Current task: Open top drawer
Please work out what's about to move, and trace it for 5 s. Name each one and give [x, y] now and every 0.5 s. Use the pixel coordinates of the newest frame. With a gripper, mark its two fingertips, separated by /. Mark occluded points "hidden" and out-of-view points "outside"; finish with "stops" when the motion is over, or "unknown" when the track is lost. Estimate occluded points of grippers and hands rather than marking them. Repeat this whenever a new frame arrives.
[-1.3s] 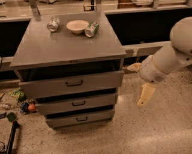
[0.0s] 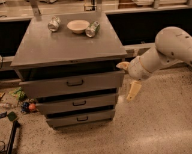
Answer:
grey drawer with black handle: [72, 69] [72, 69] [72, 69] [72, 69] [72, 69] [72, 69] [72, 71] [73, 73] [73, 75] stops
robot gripper: [117, 66]/[128, 100] [110, 66]/[119, 98] [105, 66]/[114, 96] [103, 67]/[111, 94] [101, 69]/[107, 91] [101, 72]/[103, 87] [101, 74]/[103, 84] [101, 77]/[103, 84] [102, 80]/[104, 85] [102, 81]/[104, 87] [103, 81]/[105, 88]

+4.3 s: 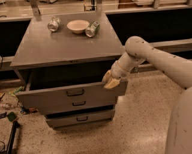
robot gripper: [102, 82]/[104, 87] [103, 81]/[105, 88] [103, 82]/[105, 88] [107, 83]/[111, 92] [112, 72]/[123, 97] [109, 68]/[115, 85] [106, 70]/[106, 73] [103, 71]/[103, 72] [100, 73]/[101, 75] [99, 77]/[100, 79] [98, 81]/[99, 82]

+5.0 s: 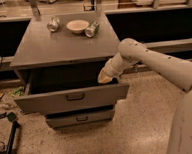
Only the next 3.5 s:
grey drawer with black handle: [73, 79] [73, 80] [73, 82] [73, 88] [73, 92] [73, 95] stops
robot gripper: [98, 81]/[99, 82] [97, 84]/[98, 85] [96, 87]/[97, 88] [98, 92]/[99, 94] [100, 97]/[101, 99] [101, 99]/[102, 101] [100, 91]/[101, 94] [99, 81]/[100, 83]

